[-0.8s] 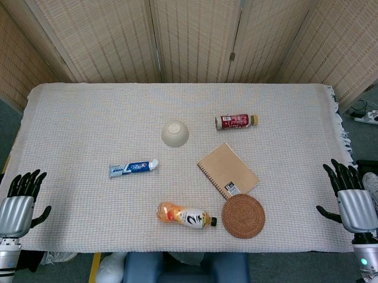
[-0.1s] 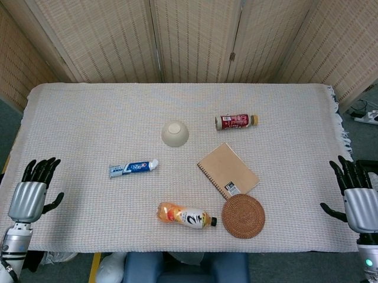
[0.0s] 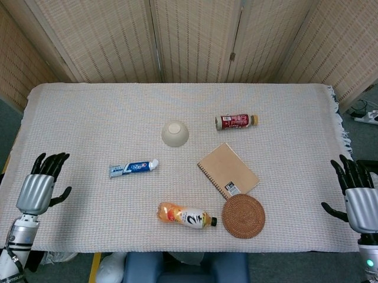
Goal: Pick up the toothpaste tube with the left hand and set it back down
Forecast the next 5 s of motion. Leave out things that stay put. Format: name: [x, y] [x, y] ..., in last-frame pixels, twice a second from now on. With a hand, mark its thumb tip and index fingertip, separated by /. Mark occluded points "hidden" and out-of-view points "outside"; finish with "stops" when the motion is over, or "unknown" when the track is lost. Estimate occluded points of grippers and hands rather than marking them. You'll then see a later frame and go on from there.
blue toothpaste tube: [133, 168] [133, 168] [133, 168] [133, 167] [133, 167] [132, 167] [135, 166] [153, 177] [167, 182] [171, 184] [171, 185]
left robot hand: [70, 187]/[69, 154] [110, 178]/[116, 149] [124, 176]/[133, 149] [125, 172]/[132, 149] [127, 172]/[132, 155] [128, 171]/[130, 160] [130, 170]/[132, 161] [147, 181]/[149, 171] [161, 186]/[163, 176] [165, 188]/[167, 178] [165, 190]/[168, 179]
right robot hand: [322, 203]/[331, 160] [321, 204]/[330, 161] [322, 206]/[331, 162] [321, 206]/[330, 163] [320, 206]/[329, 163] [320, 206]/[329, 163] [307, 204]/[310, 160] [262, 194]/[251, 166] [223, 195]/[208, 178] [211, 195]/[195, 182] [209, 194]/[195, 183]

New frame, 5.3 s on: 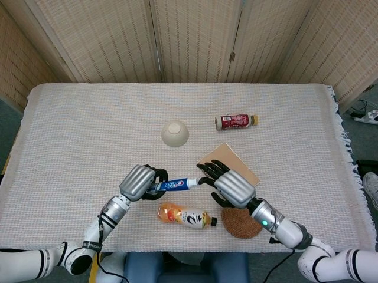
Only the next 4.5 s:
blue toothpaste tube: [171, 186] [170, 186] [174, 186] [179, 186] [179, 185] [178, 185] [178, 185] [171, 182] [148, 177] [131, 172]
left robot hand: [164, 190]/[167, 180] [163, 191]/[165, 180] [168, 192]/[169, 181] [174, 192]/[175, 181] [175, 190]/[177, 180] [175, 190]/[177, 179] [175, 190]/[177, 179] [167, 187]/[169, 177] [143, 182]/[146, 171] [123, 177]/[125, 154]
right robot hand: [212, 193]/[198, 183] [212, 196]/[195, 177] [199, 214]/[188, 167] [188, 211]/[177, 163] [184, 209]/[173, 160] [182, 207]/[171, 157] [184, 209]/[171, 159] [200, 200]/[190, 147] [220, 193]/[214, 143] [251, 188]/[247, 142]

